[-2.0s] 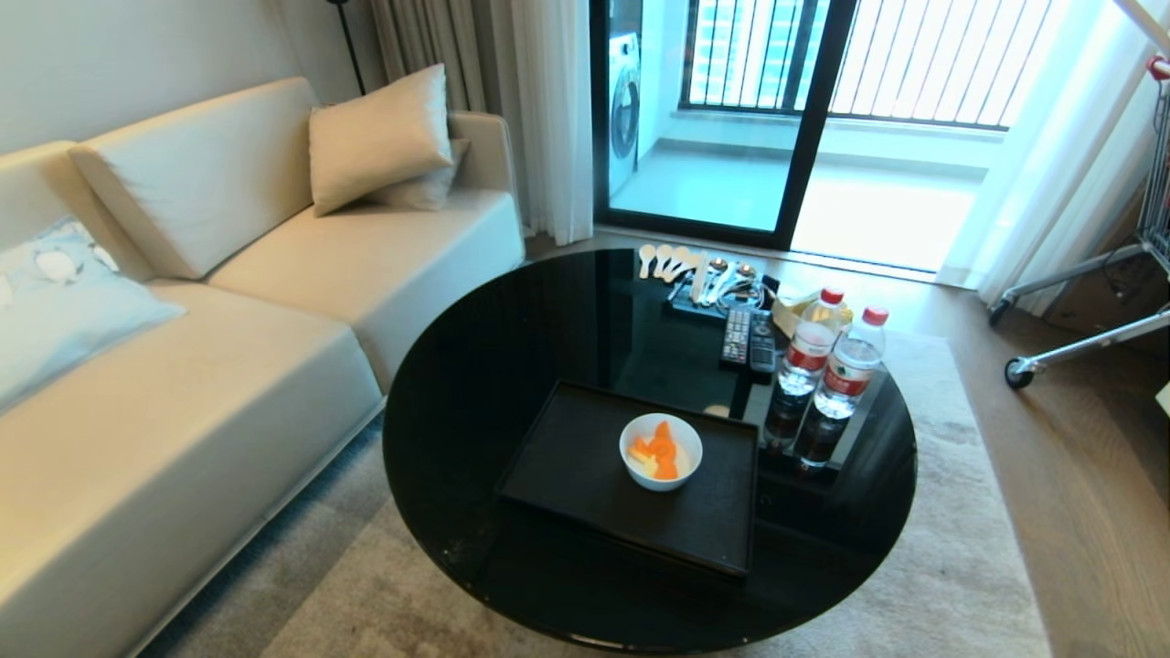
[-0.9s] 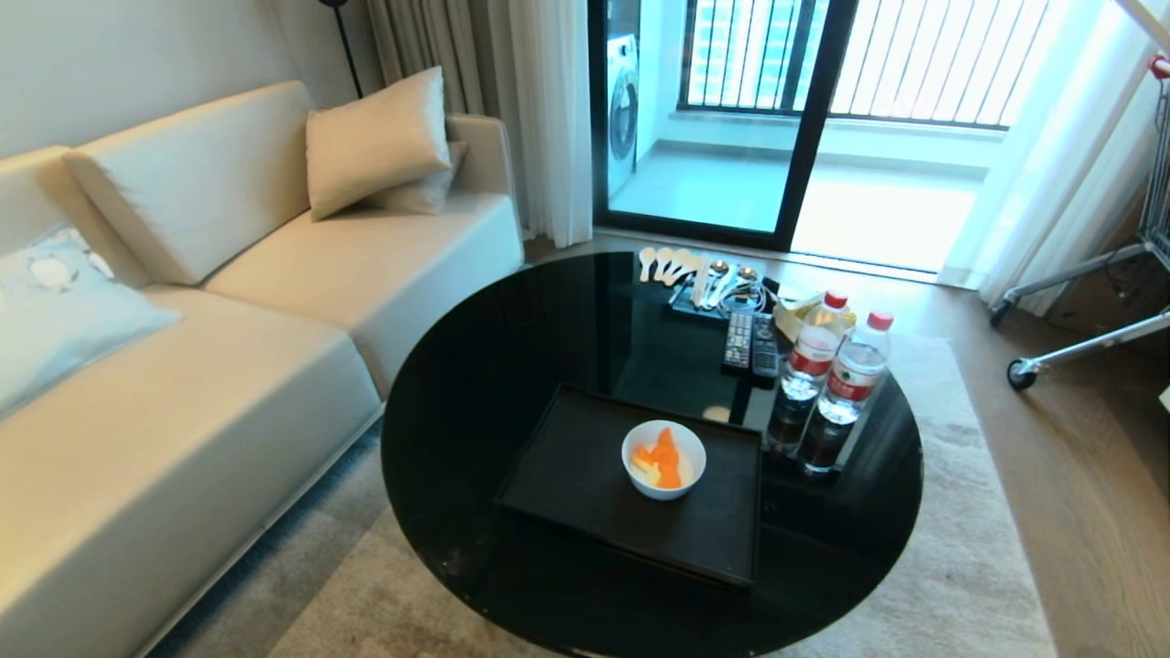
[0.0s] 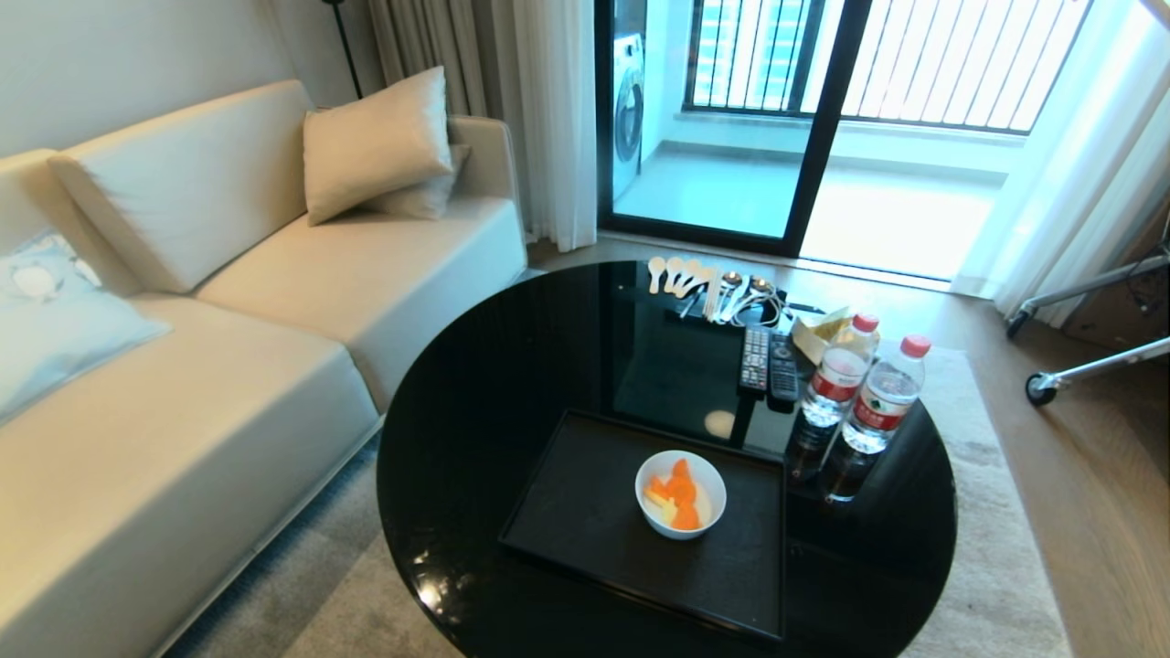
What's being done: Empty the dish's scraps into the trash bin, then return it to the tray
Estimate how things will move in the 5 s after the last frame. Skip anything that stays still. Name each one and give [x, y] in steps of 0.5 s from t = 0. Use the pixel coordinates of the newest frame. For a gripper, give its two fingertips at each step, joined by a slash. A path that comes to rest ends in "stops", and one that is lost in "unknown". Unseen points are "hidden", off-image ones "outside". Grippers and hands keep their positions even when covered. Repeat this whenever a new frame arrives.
robot's right gripper: outside outside outside outside outside [1137, 513]/[1139, 512] [981, 394]/[983, 393] [879, 449]/[881, 448] [807, 448]/[808, 447] [743, 470]/[787, 465] [684, 482]/[754, 481]

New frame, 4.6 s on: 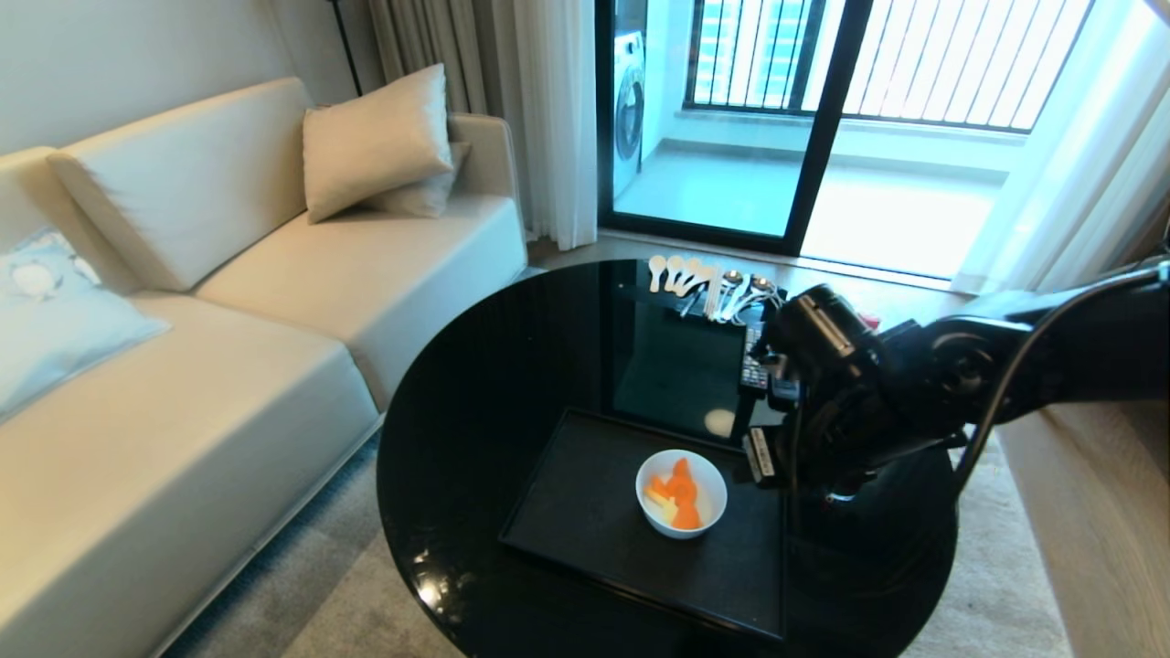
robot's right gripper: [734, 478]/[785, 473] [673, 480]/[745, 480] [685, 486]/[760, 487] [699, 484]/[772, 488] [708, 482]/[781, 488] [703, 488]/[775, 494] [693, 492]/[764, 498] [696, 496]/[758, 500] [719, 498]/[729, 499] [720, 497]/[726, 497] [732, 482]/[735, 483]

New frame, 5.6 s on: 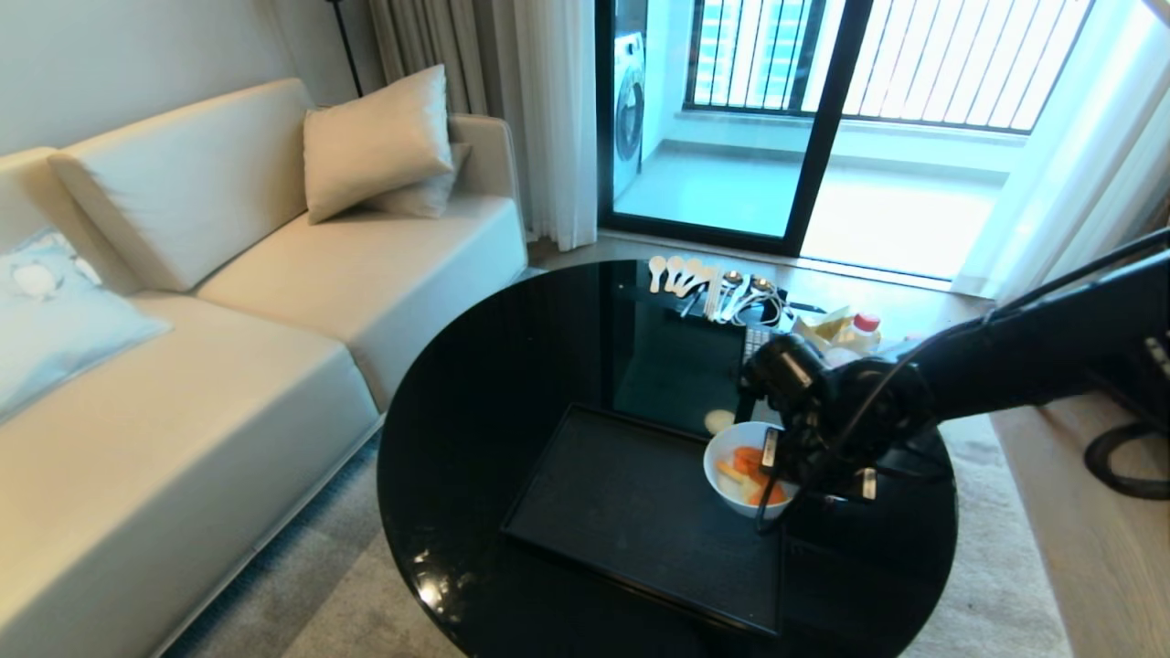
white bowl with food scraps: [753, 470] [842, 483] [944, 526] [1023, 576] [1044, 599] [1037, 595] stops
robot's right gripper: [798, 478]/[802, 479] [886, 491]/[891, 493] [1011, 547]/[1017, 550] [1088, 609]/[1095, 613] [1110, 635]/[1117, 639] [1094, 631]/[1101, 635] [1088, 628]/[1095, 631] [1089, 630]/[1096, 633] stops

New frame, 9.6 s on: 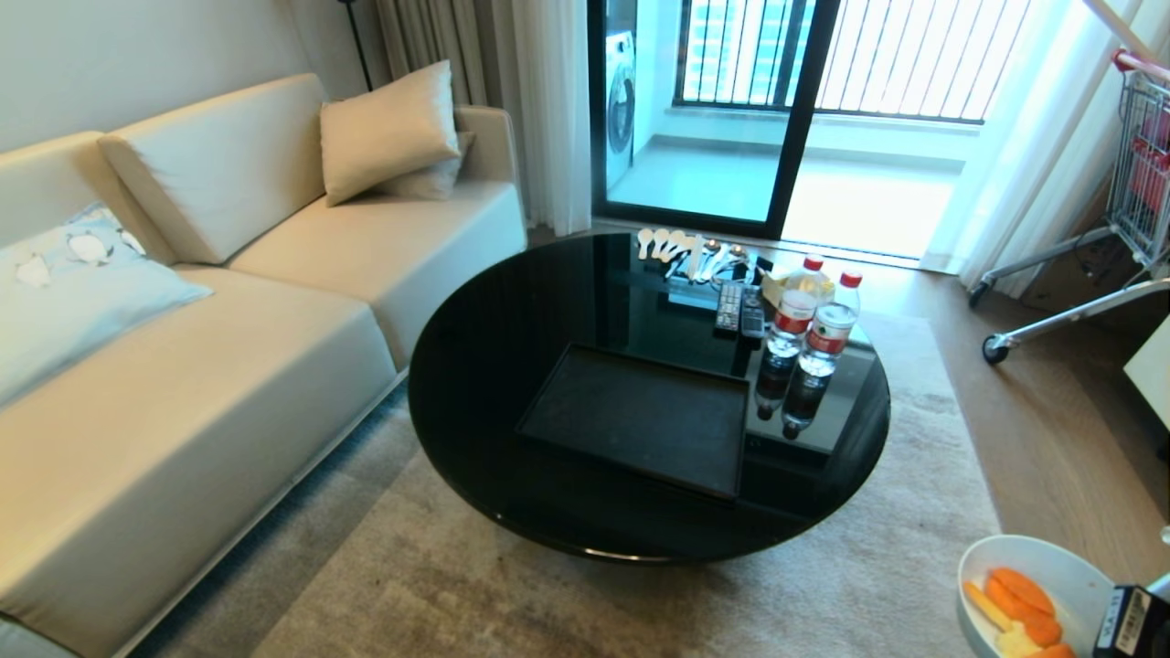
white bowl with food scraps: [1042, 609] [1043, 611] [1043, 613] [1044, 615] [1043, 619] [1040, 625] [1050, 632] [1054, 639] [1057, 645] stops
robot's right gripper: [1097, 654]/outside [1097, 656]/outside [1097, 656]/outside outside outside outside outside outside outside stops

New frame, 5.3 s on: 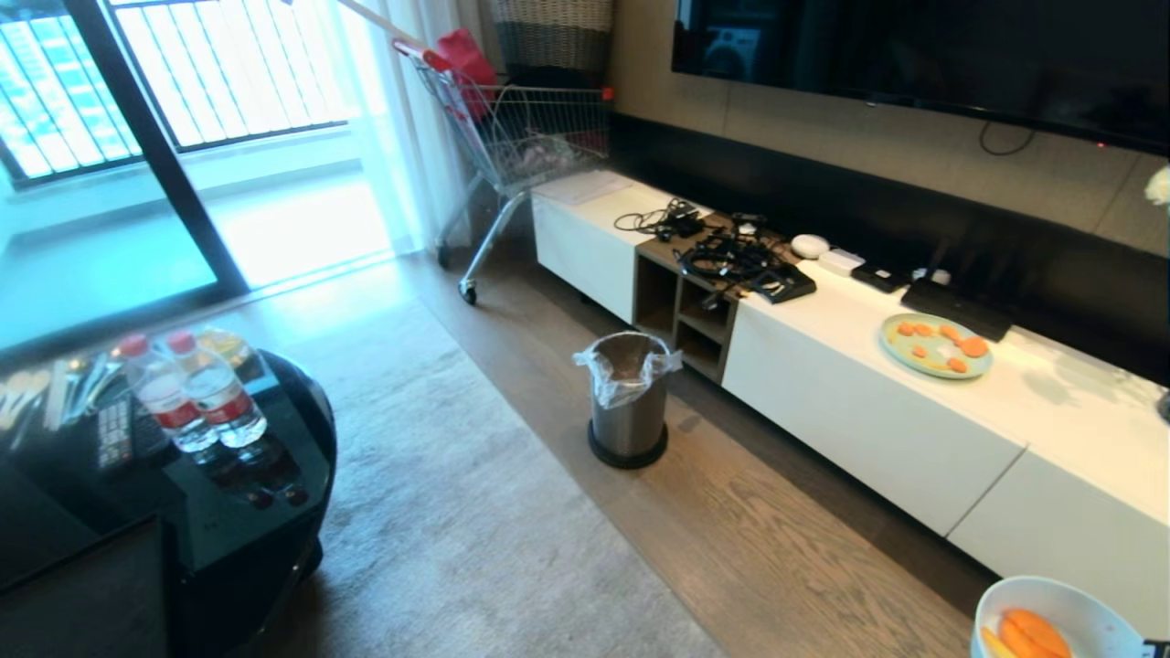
white bowl with food scraps: [1058, 653] [1057, 646] [1052, 647] [1051, 649] [1051, 650] [1051, 650] [1050, 648] [1040, 626] [1023, 589] [997, 543] [974, 503]
robot's right gripper: outside outside outside outside outside outside outside outside [1070, 620]/[1077, 623] [1047, 577]/[1052, 580] [994, 497]/[999, 500]

